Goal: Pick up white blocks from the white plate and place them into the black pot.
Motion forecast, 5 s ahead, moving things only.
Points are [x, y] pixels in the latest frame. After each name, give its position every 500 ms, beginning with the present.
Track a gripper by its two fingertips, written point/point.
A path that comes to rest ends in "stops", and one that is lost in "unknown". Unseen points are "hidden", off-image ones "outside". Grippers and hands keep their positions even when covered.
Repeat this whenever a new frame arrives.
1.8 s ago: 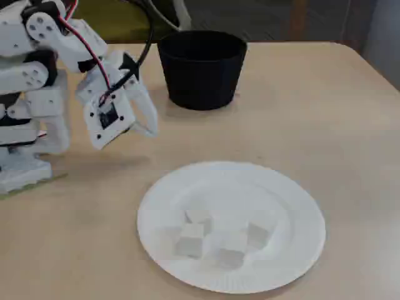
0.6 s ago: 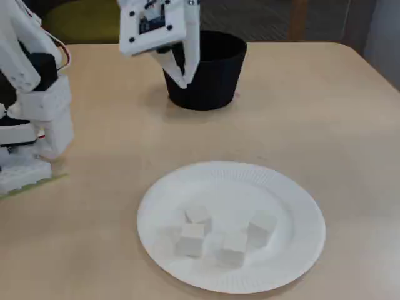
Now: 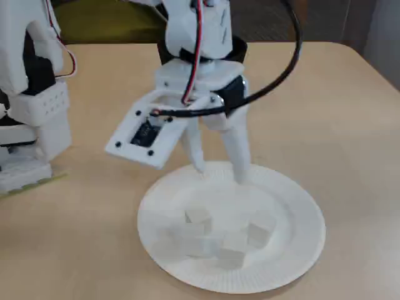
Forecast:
white block: [261, 230] [261, 230] [263, 224] [264, 218] [329, 14] [205, 0] hidden hidden hidden hidden hidden
gripper: [202, 173]/[234, 181] [227, 198]/[275, 213] [238, 219]/[279, 236] [259, 223]/[274, 228] [327, 24]/[345, 12] [205, 2]/outside [198, 39]/[206, 34] [200, 43]/[207, 39] [248, 27]/[248, 27] [180, 140]/[180, 140] [153, 179]/[169, 176]

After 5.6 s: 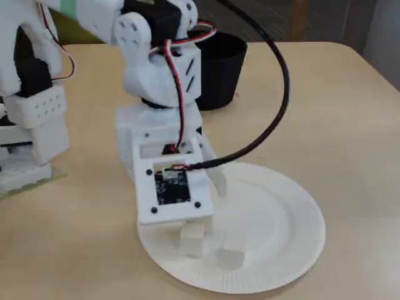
white block: [199, 221] hidden hidden hidden hidden [212, 14] hidden hidden hidden hidden hidden
gripper: [158, 208]/[219, 200] [170, 220]/[223, 211] [184, 228]/[200, 225] [268, 97]/[283, 87] outside [213, 21]/[217, 10] [203, 48]/[208, 38] [198, 51]/[204, 41] [202, 61]/[202, 61] [164, 130]/[164, 130] [143, 79]/[143, 79]

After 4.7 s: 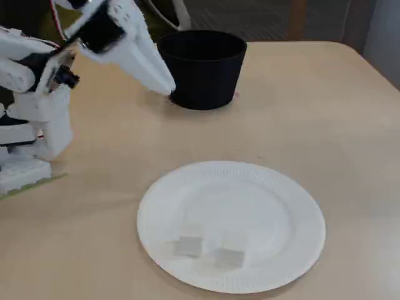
white block: [233, 250] [233, 250] [233, 250] [233, 250] [233, 250] [233, 250] [233, 250] [233, 250] [233, 249] [249, 210] [310, 94]
white block: [191, 240] [191, 240] [191, 240] [191, 240] [191, 240] [191, 240] hidden hidden hidden hidden [179, 238]
gripper: [162, 111]/[160, 115] [163, 72]/[163, 73] [189, 92]/[191, 93] [200, 115]/[200, 115] [203, 122]/[203, 122] [208, 185]/[208, 185] [197, 219]/[258, 233] [203, 234]/[260, 248] [207, 245]/[254, 258] [231, 231]/[248, 234] [290, 21]/[304, 11]

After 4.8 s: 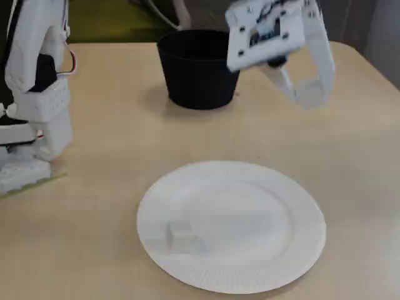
white block: [310, 94] hidden [202, 65] hidden hidden hidden hidden hidden hidden hidden hidden
white block: [179, 238] [179, 238] [179, 238] [179, 238] [179, 238] [179, 238] [188, 233] [207, 223] [226, 212] [236, 207] hidden
gripper: [301, 103]/[319, 97] [204, 5]/outside [199, 45]/[213, 35] [230, 40]/[230, 40] [205, 152]/[205, 152] [167, 200]/[167, 200] [161, 205]/[196, 238] [161, 219]/[190, 250] [171, 236]/[180, 246] [321, 80]/[337, 70] outside

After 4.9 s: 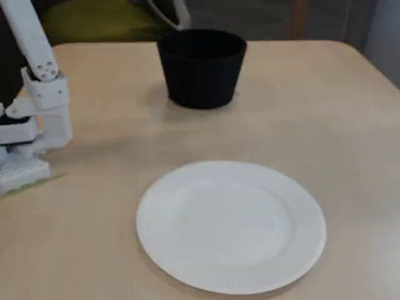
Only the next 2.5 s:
gripper: outside [189, 34]/[194, 26] [190, 40]/[208, 13] [218, 4]/[218, 4] [178, 107]/[178, 107] [167, 144]/[167, 144]

